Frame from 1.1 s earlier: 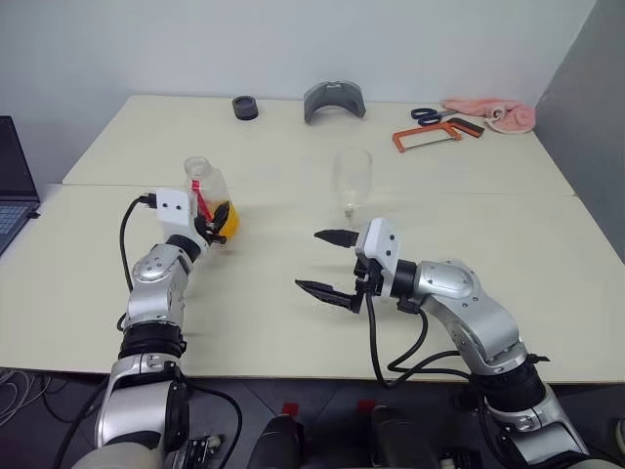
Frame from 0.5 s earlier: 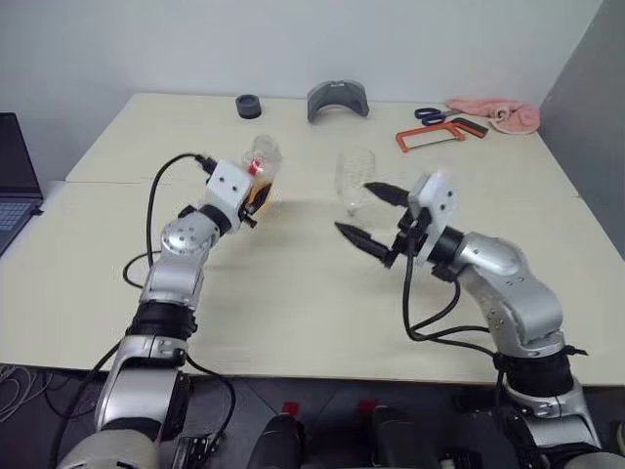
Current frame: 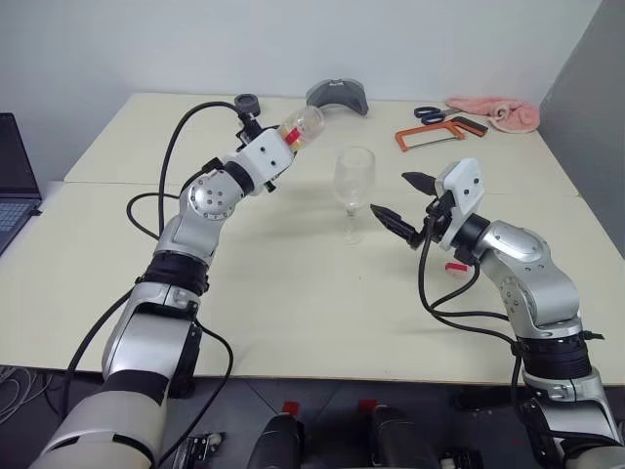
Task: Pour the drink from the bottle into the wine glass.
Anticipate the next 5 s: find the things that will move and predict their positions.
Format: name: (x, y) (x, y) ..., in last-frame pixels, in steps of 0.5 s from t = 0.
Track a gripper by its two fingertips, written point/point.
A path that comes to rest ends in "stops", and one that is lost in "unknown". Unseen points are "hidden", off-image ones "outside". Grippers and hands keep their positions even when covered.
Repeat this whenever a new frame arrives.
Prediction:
clear juice bottle with red stripe: (288, 140) (307, 124) (313, 124) (314, 120) (315, 113) (315, 110) (314, 108) (312, 108) (312, 108) (312, 105) (315, 102)
left gripper: (270, 129)/(290, 153) (307, 108)/(310, 140) (315, 105)/(312, 137) (315, 99)/(310, 131) (317, 90)/(309, 122) (317, 85)/(307, 118) (316, 83)/(304, 116) (315, 83)/(303, 116) (314, 84)/(302, 116) (315, 80)/(303, 112) (317, 76)/(304, 108)
right gripper: (370, 204)/(401, 174) (376, 200)/(409, 172) (381, 203)/(412, 173) (393, 204)/(420, 172) (391, 208)/(418, 175) (387, 211)/(414, 178) (383, 216)/(409, 183) (381, 218)/(409, 185) stops

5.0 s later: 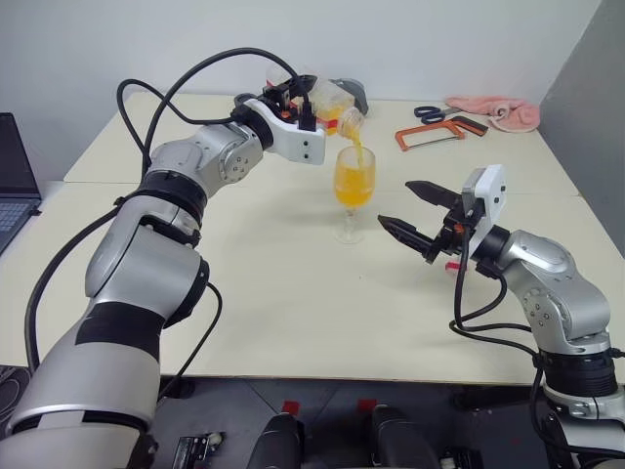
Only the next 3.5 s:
clear juice bottle with red stripe: (315, 102) (315, 102) (319, 102) (264, 90) (231, 150) (204, 197) stops
left gripper: (317, 76)/(304, 108) (316, 76)/(304, 108) (317, 76)/(311, 111) (249, 93)/(283, 103) (214, 151)/(250, 157) (186, 197)/(224, 200) (182, 212)/(222, 216) (178, 228)/(221, 231)
right gripper: (377, 216)/(405, 184) (377, 216)/(404, 184) (375, 215)/(402, 182) (358, 237)/(382, 197) (314, 246)/(337, 206) (280, 253)/(303, 213) (309, 255)/(337, 224) (338, 258)/(371, 235)

